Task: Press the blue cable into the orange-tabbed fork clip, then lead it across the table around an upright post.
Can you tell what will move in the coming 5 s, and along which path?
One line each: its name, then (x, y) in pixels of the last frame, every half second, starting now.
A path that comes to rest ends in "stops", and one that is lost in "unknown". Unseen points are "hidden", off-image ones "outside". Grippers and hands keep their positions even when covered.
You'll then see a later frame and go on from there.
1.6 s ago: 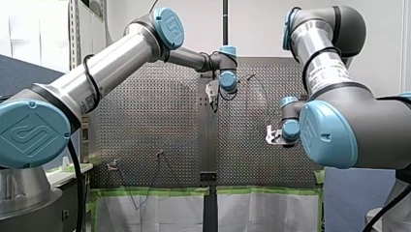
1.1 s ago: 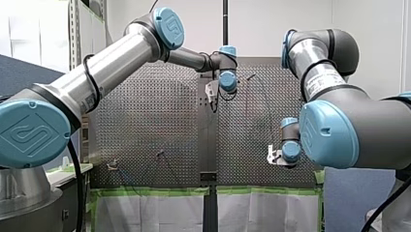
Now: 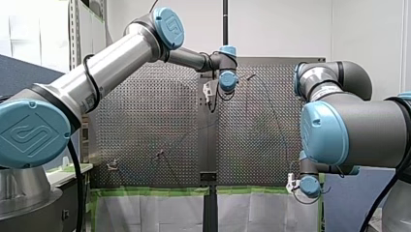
robot's left gripper: (228, 89) (227, 90) (224, 93) (223, 96) (227, 98) (231, 101) (229, 89) (228, 62) (235, 60) (239, 63) (233, 66)
robot's right gripper: (312, 191) (307, 185) stops

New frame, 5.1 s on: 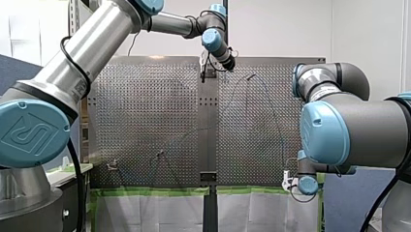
robot's left gripper: (232, 66) (229, 65) (232, 64) (233, 64) (227, 61) (220, 47) (215, 33) (210, 29) (209, 42) (206, 54) (202, 66)

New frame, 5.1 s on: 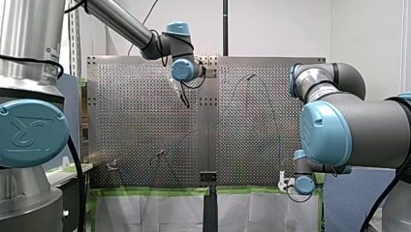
robot's left gripper: (201, 68) (194, 81) (190, 107) (182, 127) (177, 141) stops

